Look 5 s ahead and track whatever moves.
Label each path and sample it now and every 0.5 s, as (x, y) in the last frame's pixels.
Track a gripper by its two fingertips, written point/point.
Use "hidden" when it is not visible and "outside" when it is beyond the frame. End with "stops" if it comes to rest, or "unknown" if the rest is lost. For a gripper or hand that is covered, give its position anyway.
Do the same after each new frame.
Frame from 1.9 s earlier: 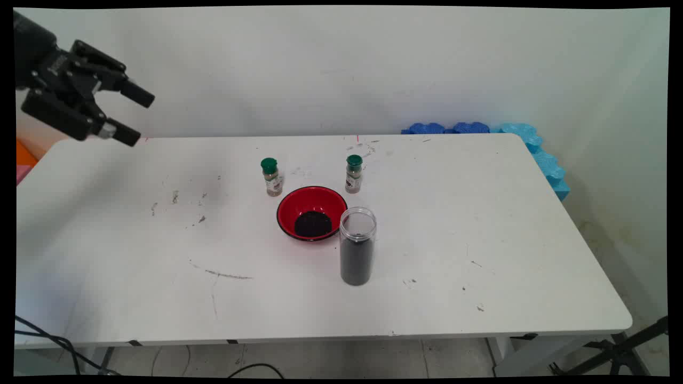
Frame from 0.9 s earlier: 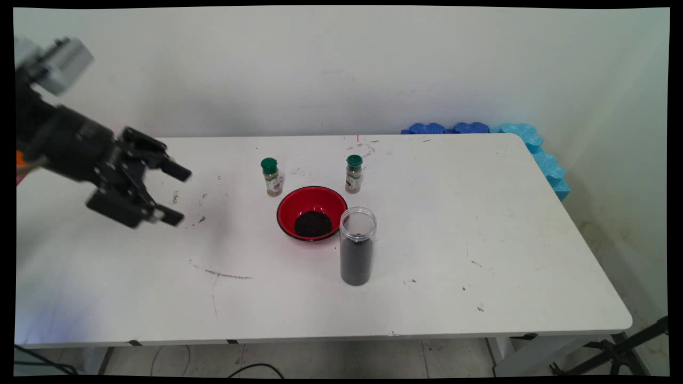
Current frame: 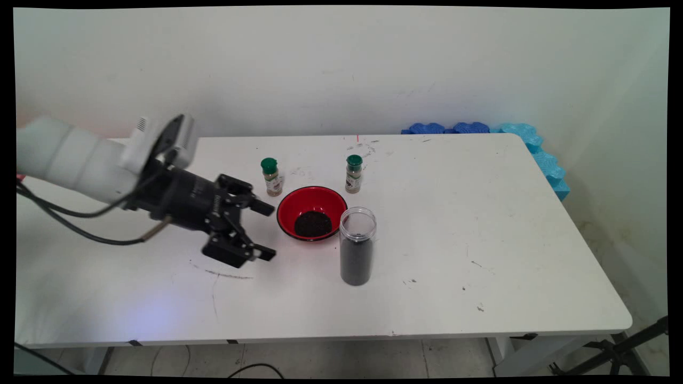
clear jar of black granules: (356, 246) (356, 246) (356, 246) (356, 246) (356, 246) (357, 245) (354, 239) (337, 225) (319, 211) (301, 201) (282, 192)
black robot gripper: (274, 255)/(272, 211) (312, 259)/(307, 217) (337, 258)/(329, 220) (348, 259)/(340, 220) (358, 259)/(350, 220) (364, 253)/(356, 221) (362, 243)/(356, 219) (344, 231)/(339, 203) (326, 218)/(322, 188) (308, 206)/(304, 179) (289, 193)/(285, 172)

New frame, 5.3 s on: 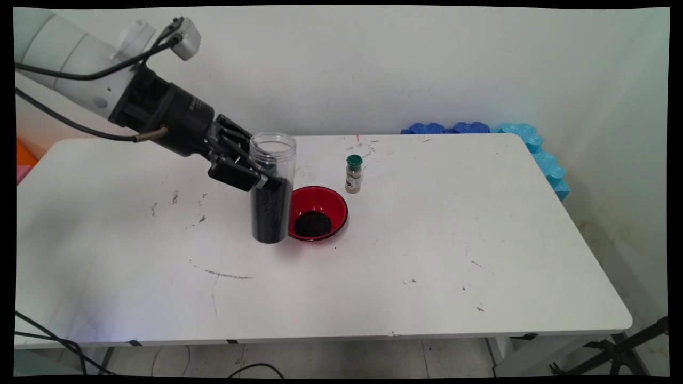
clear jar of black granules: (272, 188) (268, 201) (278, 212) (289, 220) (301, 227) (307, 228) (312, 228) (317, 225) (322, 213) (331, 198) (336, 188)
black robot gripper: (280, 187)/(275, 169) (280, 193)/(269, 187) (291, 195)/(276, 198) (301, 198)/(282, 207) (310, 201)/(286, 215) (313, 200)/(288, 219) (315, 197)/(289, 222) (317, 193)/(291, 223) (321, 184)/(300, 216) (327, 172)/(311, 207) (329, 165)/(317, 201)

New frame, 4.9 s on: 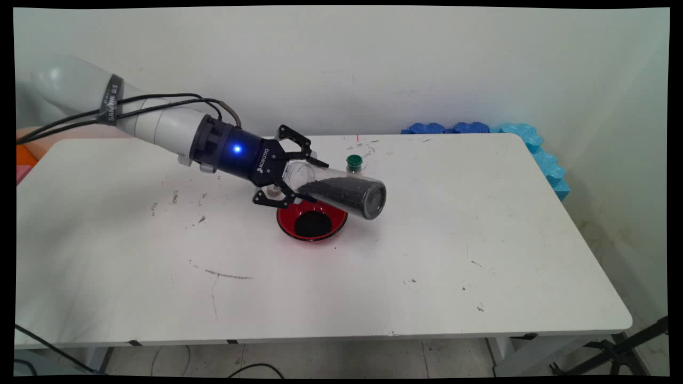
clear jar of black granules: (335, 189) (338, 185) (342, 180) (346, 173) (347, 174) (348, 177) (345, 188) (340, 197) (335, 198) (335, 191) (334, 181)
black robot gripper: (329, 165)/(316, 202) (330, 163)/(320, 199) (332, 160)/(324, 196) (335, 157)/(328, 191) (336, 157)/(329, 192) (337, 158)/(329, 194) (337, 164)/(326, 200) (335, 169)/(319, 203) (333, 169)/(314, 196) (336, 162)/(317, 181) (340, 155)/(324, 164)

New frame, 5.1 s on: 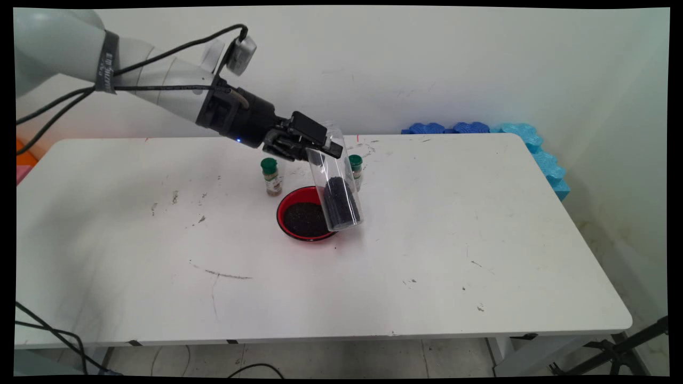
clear jar of black granules: (334, 179) (335, 164) (341, 159) (348, 150) (355, 142) (358, 141) (360, 142) (360, 148) (358, 163) (358, 187) (359, 213)
black robot gripper: (340, 154)/(324, 162) (344, 148)/(332, 143) (352, 149)/(341, 134) (358, 146)/(349, 125) (365, 144)/(356, 116) (369, 144)/(360, 115) (370, 147)/(362, 117) (370, 153)/(362, 123) (369, 169)/(360, 139) (368, 194)/(360, 165) (368, 221)/(360, 191)

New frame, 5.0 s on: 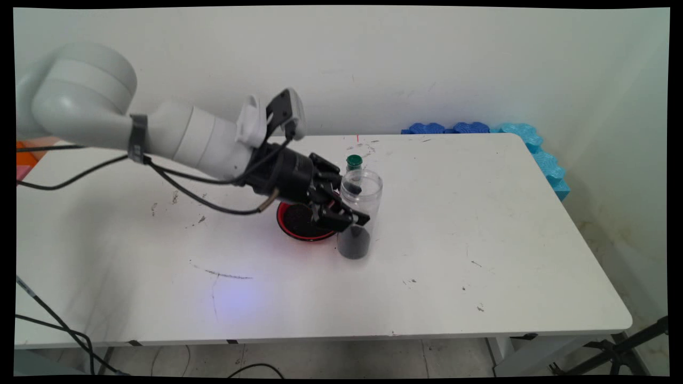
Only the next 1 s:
clear jar of black granules: (359, 213) (360, 235) (362, 243)
black robot gripper: (368, 221)/(360, 191) (369, 242)/(361, 214) (372, 251)/(364, 222)

